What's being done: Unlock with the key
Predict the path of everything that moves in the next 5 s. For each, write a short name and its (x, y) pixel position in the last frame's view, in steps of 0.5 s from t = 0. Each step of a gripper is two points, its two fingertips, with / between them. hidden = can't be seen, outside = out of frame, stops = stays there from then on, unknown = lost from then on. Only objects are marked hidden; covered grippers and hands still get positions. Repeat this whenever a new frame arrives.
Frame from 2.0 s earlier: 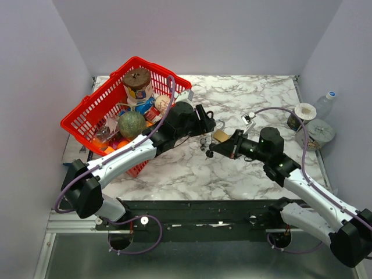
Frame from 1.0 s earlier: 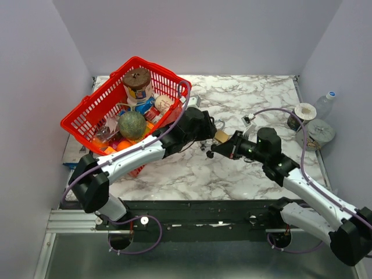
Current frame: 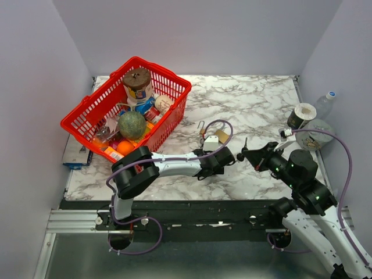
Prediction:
bunch of black-headed keys: (242, 152) (246, 155) (242, 157) (241, 158) (236, 159) (224, 163) (224, 166) (223, 166) (222, 168) (227, 163) (244, 151)
robot's left gripper: (204, 167)/(218, 168) (208, 154)/(227, 153) (228, 143)/(247, 142) (237, 144)/(248, 144) (244, 146)/(244, 146) (228, 148)/(228, 148) (226, 150)/(226, 150) (228, 150)/(228, 150) (229, 151)/(229, 151) (222, 145)/(233, 153) (202, 167)/(220, 170)
robot's right gripper: (244, 151)/(244, 151) (249, 154)/(249, 154) (243, 152)/(243, 152) (243, 155)/(243, 155) (240, 156)/(246, 155) (228, 160)/(238, 153) (224, 162)/(226, 157) (221, 163)/(222, 158) (222, 161)/(222, 161) (225, 156)/(225, 156) (245, 148)/(245, 148)

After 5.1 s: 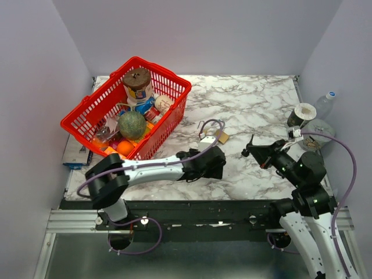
black padlock: hidden hidden (210, 166) (215, 159) (224, 148) (223, 147) (222, 145) (222, 145) stops
bunch of black-headed keys: (248, 148) (249, 154) (248, 155) (241, 159) (233, 163) (228, 166) (224, 169) (223, 170) (222, 169) (222, 167) (221, 165)
robot's left gripper: (201, 169)/(220, 172) (203, 169)/(222, 172) (204, 168)/(214, 169) (208, 168)/(219, 168) (220, 149)/(229, 146) (217, 152)/(227, 149) (218, 151)/(228, 148) (218, 151)/(228, 148) (219, 152)/(229, 149) (218, 151)/(228, 148) (217, 149)/(227, 147)
robot's right gripper: (249, 146)/(249, 146) (251, 151)/(251, 151) (251, 152)/(251, 152) (241, 159)/(241, 159) (230, 168)/(230, 168) (225, 170)/(225, 170) (224, 168)/(224, 168) (224, 167)/(224, 167) (224, 166)/(224, 166) (224, 165)/(224, 165) (223, 162)/(223, 162)

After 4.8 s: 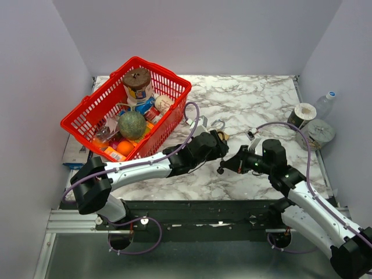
black padlock: (221, 143) (220, 142) (220, 142) (218, 140) (216, 138) (214, 139) (208, 143) (214, 168) (216, 174) (216, 176) (216, 171)
bunch of black-headed keys: (221, 166) (220, 164) (220, 161) (219, 159) (217, 162) (216, 163) (202, 168) (204, 186) (202, 192) (202, 193) (198, 183)
robot's left gripper: (217, 150)/(227, 147) (216, 149)/(227, 146) (217, 150)/(228, 148) (215, 146)/(226, 146) (214, 145)/(224, 147) (214, 147)/(223, 149) (205, 150)/(215, 153) (210, 174)/(215, 182) (213, 182)/(215, 192) (212, 181)/(214, 190) (205, 169)/(211, 178)
robot's right gripper: (223, 163)/(223, 163) (223, 159)/(223, 159) (223, 156)/(223, 156) (220, 153)/(220, 153) (218, 154)/(218, 154) (218, 155)/(218, 155) (226, 157)/(233, 150) (228, 158)/(232, 142) (227, 173)/(222, 156) (223, 174)/(220, 166) (217, 161)/(217, 160)

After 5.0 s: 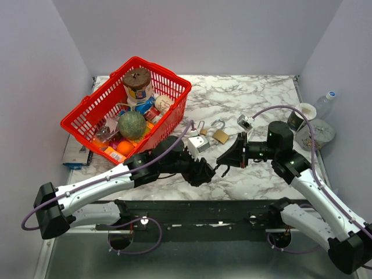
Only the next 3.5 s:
black padlock: (216, 171) (222, 166) (245, 158) (244, 148) (243, 134) stops
bunch of black-headed keys: (198, 183) (205, 182) (231, 176) (235, 169) (239, 150) stops
robot's left gripper: (205, 169)/(211, 178) (212, 168)/(221, 175) (234, 163)/(244, 168) (237, 151)/(247, 154) (236, 136)/(246, 139) (231, 133)/(247, 139) (237, 110)/(255, 118) (198, 96)/(218, 102)
robot's right gripper: (217, 161)/(217, 160) (225, 144)/(237, 140) (263, 124)/(281, 125) (264, 126)/(283, 127) (263, 125)/(281, 127) (260, 125)/(279, 127) (265, 125)/(285, 127) (269, 125)/(288, 128)

